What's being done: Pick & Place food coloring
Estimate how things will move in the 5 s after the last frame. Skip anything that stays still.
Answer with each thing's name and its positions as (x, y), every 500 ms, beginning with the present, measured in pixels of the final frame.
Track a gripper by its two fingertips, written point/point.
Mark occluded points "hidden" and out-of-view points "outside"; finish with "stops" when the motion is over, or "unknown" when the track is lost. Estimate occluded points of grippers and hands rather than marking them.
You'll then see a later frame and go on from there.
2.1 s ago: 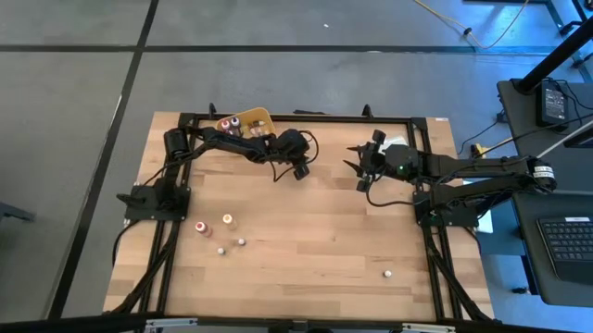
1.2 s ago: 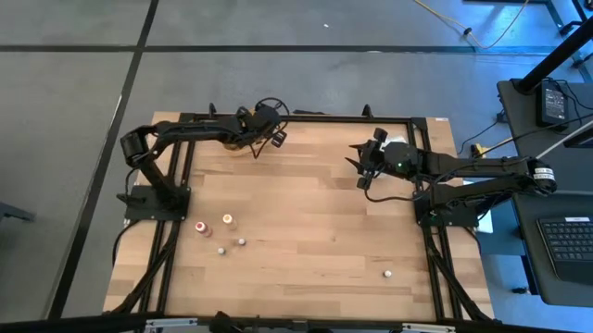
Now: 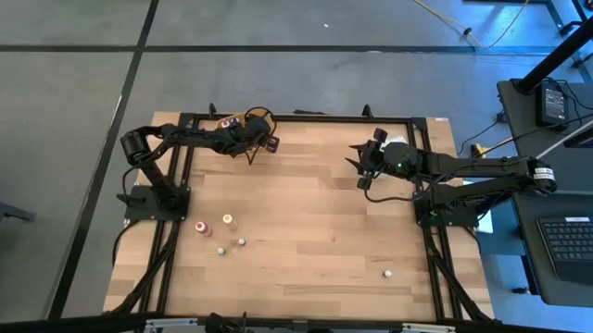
robot's left gripper: (261, 131)/(265, 133) (266, 123)/(270, 126) (272, 117)/(276, 121) (277, 114)/(280, 119) stops
robot's right gripper: (346, 158)/(350, 147) (346, 158)/(349, 147) (345, 179)/(348, 163) (369, 235)/(361, 214) (382, 270)/(375, 248) (390, 278)/(381, 257) stops

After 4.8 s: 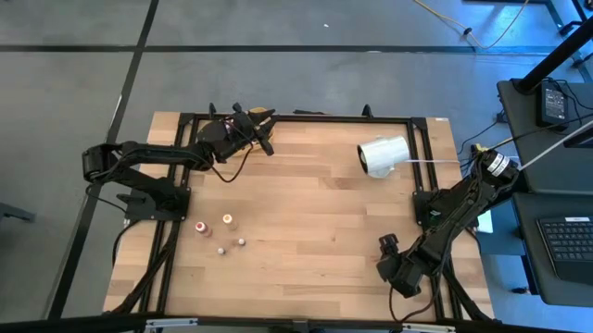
robot's left gripper: (275, 110)/(279, 115) (275, 110)/(279, 115) (275, 110)/(279, 115) (275, 110)/(279, 115) (275, 110)/(279, 115) (276, 111)/(279, 115) (276, 112)/(280, 117) (277, 120)/(280, 124) stops
robot's right gripper: (390, 279)/(382, 259) (391, 280)/(383, 261) (389, 277)/(384, 266) (386, 277)/(384, 271) (371, 253)/(371, 249) (336, 205)/(335, 201) (308, 162)/(308, 157) (298, 162)/(298, 158) stops

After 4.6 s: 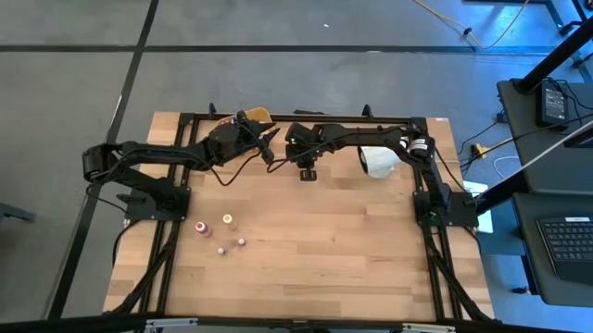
robot's left gripper: (276, 124)/(280, 128) (276, 124)/(280, 128) (276, 124)/(280, 128) (277, 124)/(280, 128) (278, 126)/(282, 132) (288, 142)/(292, 156) (293, 150)/(296, 164) (302, 156)/(304, 168) (300, 154)/(302, 163) stops
robot's right gripper: (299, 165)/(299, 161) (299, 166)/(299, 160) (310, 158)/(311, 150) (334, 169)/(336, 160) (352, 171)/(354, 163) stops

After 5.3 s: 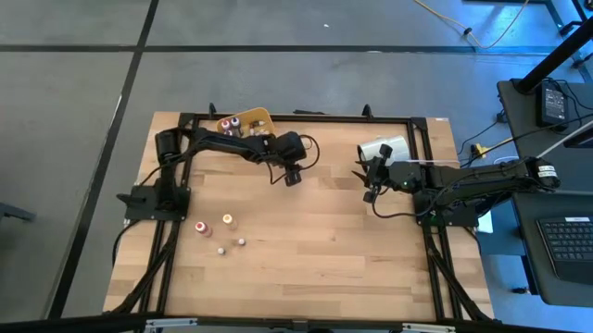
robot's left gripper: (299, 159)/(302, 167) (299, 159)/(300, 164) (295, 159)/(296, 162) (266, 123)/(268, 125) (264, 132)/(266, 133) (264, 132)/(266, 134) (266, 125)/(274, 130) (279, 154)/(283, 164) (279, 174)/(284, 184) (286, 175)/(290, 186) (288, 186)/(290, 203)

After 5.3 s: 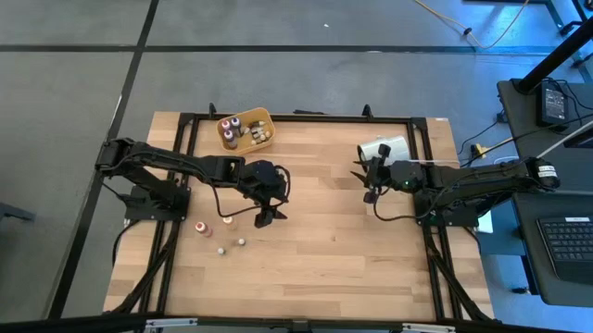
yellow food coloring bottle: (230, 222) hidden hidden hidden hidden hidden hidden hidden hidden (238, 133) (238, 133)
robot's left gripper: (288, 202)/(286, 217) (262, 203)/(266, 217) (233, 209)/(241, 221) (226, 215)/(236, 227) (228, 216)/(235, 225) (229, 218)/(233, 223) (251, 190)/(255, 196) (249, 135)/(253, 140) (238, 129)/(242, 133) stops

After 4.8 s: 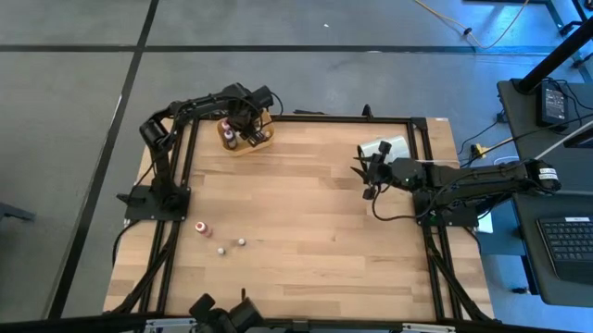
robot's left gripper: (239, 132)/(244, 137) (238, 131)/(243, 137) (237, 130)/(244, 137) (234, 127)/(241, 134) (245, 117)/(252, 124) (271, 145)/(274, 154) (273, 211)/(274, 221) (257, 229)/(258, 240) (244, 233)/(245, 244) stops

